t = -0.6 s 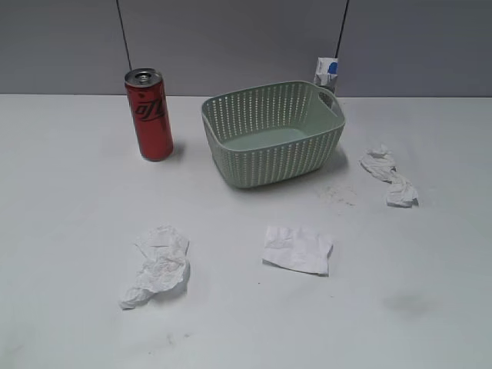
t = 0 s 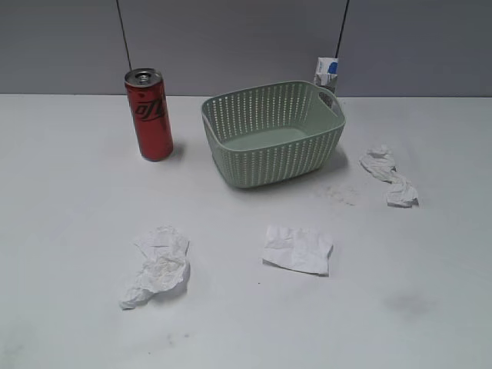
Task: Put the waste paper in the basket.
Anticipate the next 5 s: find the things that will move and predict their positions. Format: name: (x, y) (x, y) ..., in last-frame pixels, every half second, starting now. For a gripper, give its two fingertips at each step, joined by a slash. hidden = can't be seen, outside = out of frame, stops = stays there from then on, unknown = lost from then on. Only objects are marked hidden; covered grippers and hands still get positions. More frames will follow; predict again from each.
robot's right gripper: outside outside outside outside (429, 121)/(472, 125) (389, 157)/(426, 163) (381, 183)/(417, 189) (401, 140)/(438, 143) (450, 57)/outside outside outside

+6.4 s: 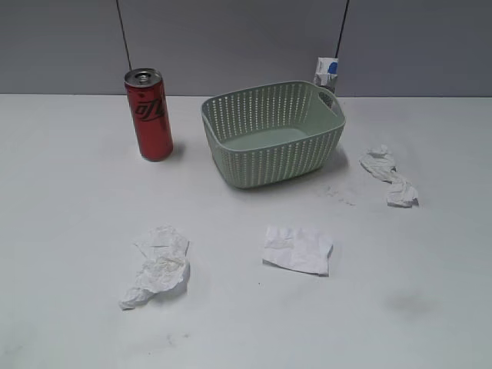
twisted white tissue: (389, 175) (389, 175) (389, 175) (389, 175) (389, 175) (385, 176) (364, 161) (323, 114) (282, 66) (252, 44) (253, 86)
robot's right gripper: outside outside (477, 84)/outside (403, 133)/(441, 136) (377, 186)/(411, 183) (376, 201)/(409, 194) (389, 198)/(390, 198) (399, 146)/(399, 146) (300, 55)/(300, 55) (254, 98)/(260, 97) (251, 136)/(284, 128)

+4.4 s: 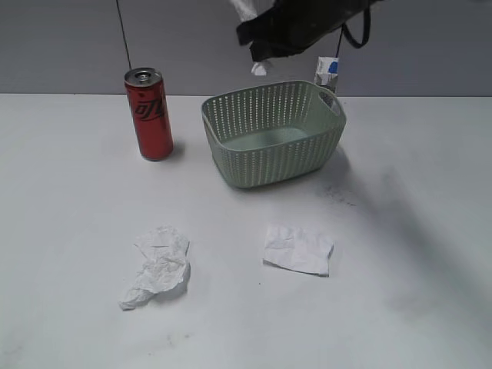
twisted white tissue: (252, 32) (253, 75) (253, 117) (254, 141) stops
flat folded white tissue: (298, 250) (298, 250) (298, 250) (298, 250) (298, 250) (290, 245) (284, 215) (271, 85) (243, 106) (256, 143) (256, 143)
robot's right gripper: (255, 68)/(256, 68) (250, 133)/(283, 125) (275, 110)/(311, 108) (277, 149)/(315, 148) (279, 254)/(317, 244) (291, 251)/(307, 247) (294, 221)/(294, 221) (280, 73)/(280, 73) (254, 118)/(270, 110) (249, 101)/(285, 88) (384, 95)/(425, 93)

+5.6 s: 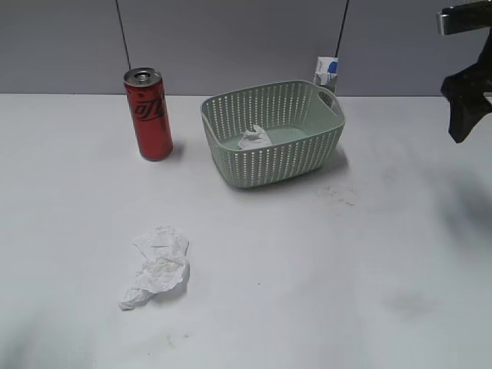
large crumpled white tissue: (158, 267) (158, 267) (158, 269) (157, 272) (176, 211) (201, 134) (225, 57) (246, 85) (260, 132) stops
robot's left gripper: outside (88, 186)/(118, 220) (145, 239)/(172, 267) (150, 267)/(177, 293) (161, 273)/(164, 276) (166, 221)/(167, 223) (238, 59)/(240, 60) (273, 72)/(274, 73) (253, 94)/(286, 112) (159, 34)/(196, 55) outside/(33, 57)
robot's right gripper: (461, 139)/outside outside outside outside stops

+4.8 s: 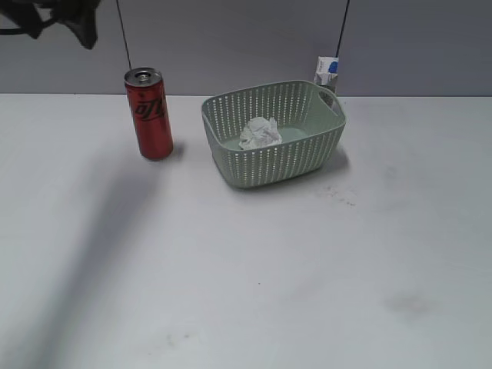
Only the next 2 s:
robot's left gripper: (33, 39)/(79, 50) outside outside outside outside

